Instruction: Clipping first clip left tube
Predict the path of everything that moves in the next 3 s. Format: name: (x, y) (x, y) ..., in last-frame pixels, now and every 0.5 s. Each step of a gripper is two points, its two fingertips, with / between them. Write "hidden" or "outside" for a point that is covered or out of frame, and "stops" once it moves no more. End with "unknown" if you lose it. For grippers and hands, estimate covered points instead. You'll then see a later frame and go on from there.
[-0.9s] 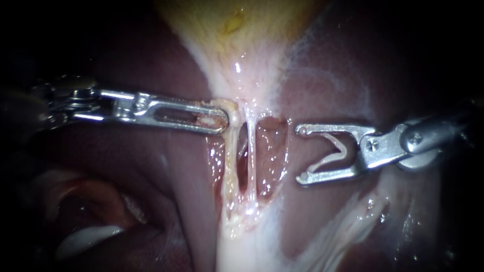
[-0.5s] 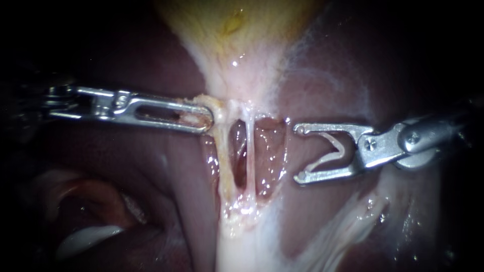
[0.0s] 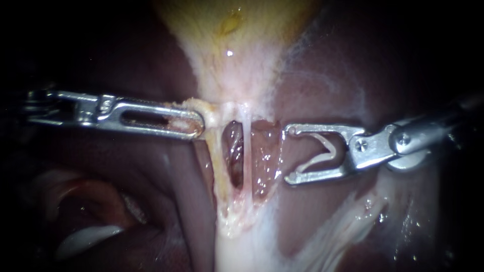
white surgical clip: (315, 152) (278, 168) (257, 181) (236, 194) (223, 201) (218, 203) (214, 199)
right gripper: (286, 130)/(287, 179) (252, 146)/(250, 194) (230, 160)/(229, 206) (209, 174)/(209, 218) (195, 183)/(197, 224) (189, 190)/(192, 224) (190, 199)/(190, 209)

